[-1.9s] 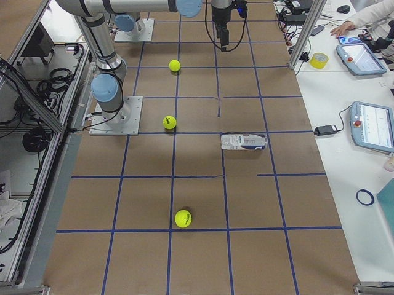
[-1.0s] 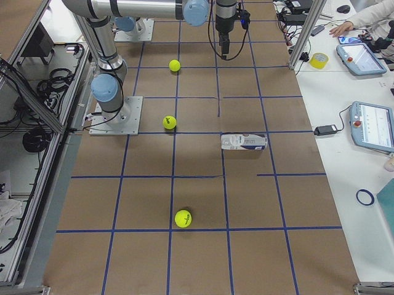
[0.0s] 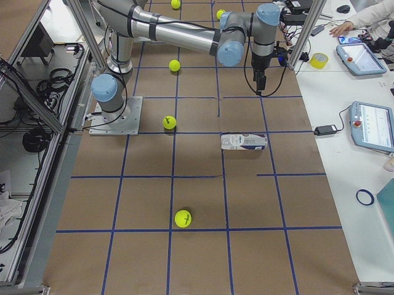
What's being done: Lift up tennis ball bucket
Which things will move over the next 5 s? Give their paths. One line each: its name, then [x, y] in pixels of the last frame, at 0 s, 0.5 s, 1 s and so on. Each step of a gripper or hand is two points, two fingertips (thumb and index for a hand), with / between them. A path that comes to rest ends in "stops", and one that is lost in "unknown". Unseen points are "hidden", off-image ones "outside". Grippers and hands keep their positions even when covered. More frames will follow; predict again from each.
clear tennis ball can with white label: [244, 142] [244, 142] [244, 142] [244, 142] [244, 142] [243, 142] [243, 141] [244, 141] [244, 140] [243, 127] [243, 114]
human hand on the left: [336, 36]/[329, 34] [336, 36]/[329, 34] [347, 32]/[342, 30] [354, 29]/[350, 28] [356, 29]/[351, 28] [357, 30]/[352, 30] [357, 31]/[352, 31] [355, 32]/[351, 33] [353, 33]/[349, 34] [349, 31]/[344, 33] [345, 29]/[338, 32]
robot's right gripper: [255, 80]/[257, 93] [268, 108]/[271, 122] [267, 123]/[270, 137] [263, 132]/[266, 146] [263, 135]/[265, 148] [261, 137]/[264, 149] [260, 136]/[263, 149] [260, 136]/[263, 150] [259, 136]/[261, 148] [264, 128]/[266, 140] [258, 105]/[264, 116]

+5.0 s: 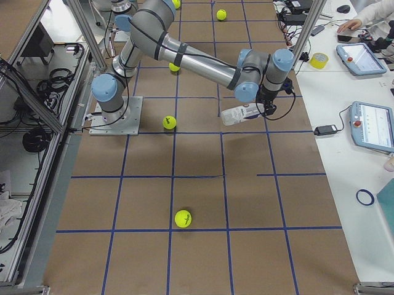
clear tennis ball can with white label: [243, 114] [242, 96] [240, 80] [237, 68] [232, 62] [228, 60] [225, 58] [222, 57] [219, 56] stops
human hand on the left: [345, 29]/[338, 32] [356, 27]/[350, 28] [363, 25]/[358, 24] [367, 25]/[363, 23] stops
robot's left gripper: outside outside outside outside outside outside outside outside outside outside [214, 4]/[217, 9]
robot's right gripper: [258, 105]/[264, 116] [253, 82]/[263, 91] [245, 65]/[256, 71] [236, 56]/[248, 58] [226, 50]/[238, 50] [220, 48]/[231, 48] [217, 48]/[227, 48] [212, 44]/[225, 45] [216, 44]/[230, 44] [228, 44]/[243, 46] [231, 44]/[247, 48]

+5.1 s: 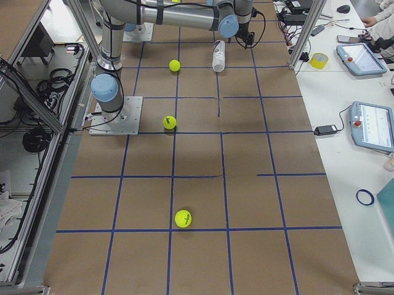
clear tennis ball can with white label: [219, 56] [219, 56] [219, 56] [219, 57] [219, 57] [219, 58] [219, 49] [218, 40] [231, 34] [239, 36] [239, 39]
robot's left gripper: [215, 10]/[218, 14] [219, 25]/[223, 28] [220, 34]/[224, 35] [219, 40]/[222, 41] [219, 43]/[221, 43] [221, 39]/[222, 39] [223, 27]/[224, 27] [224, 16]/[224, 16] [236, 17]/[236, 18] [240, 28]/[240, 28] [237, 33]/[237, 33]
robot's right gripper: [230, 42]/[245, 48] [226, 34]/[239, 43] [224, 39]/[233, 51] [225, 41]/[231, 54] [220, 35]/[224, 48] [217, 33]/[219, 44] [216, 35]/[219, 46] stops

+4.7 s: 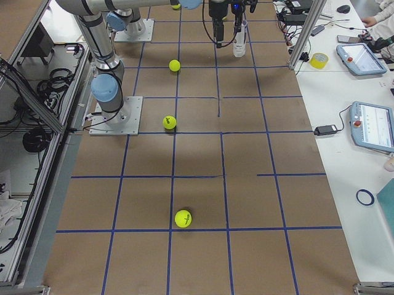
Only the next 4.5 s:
robot's left gripper: [240, 30]/[240, 31] [235, 34]/[235, 35] [236, 25]/[235, 34] [234, 9]/[233, 19] outside outside outside outside stops

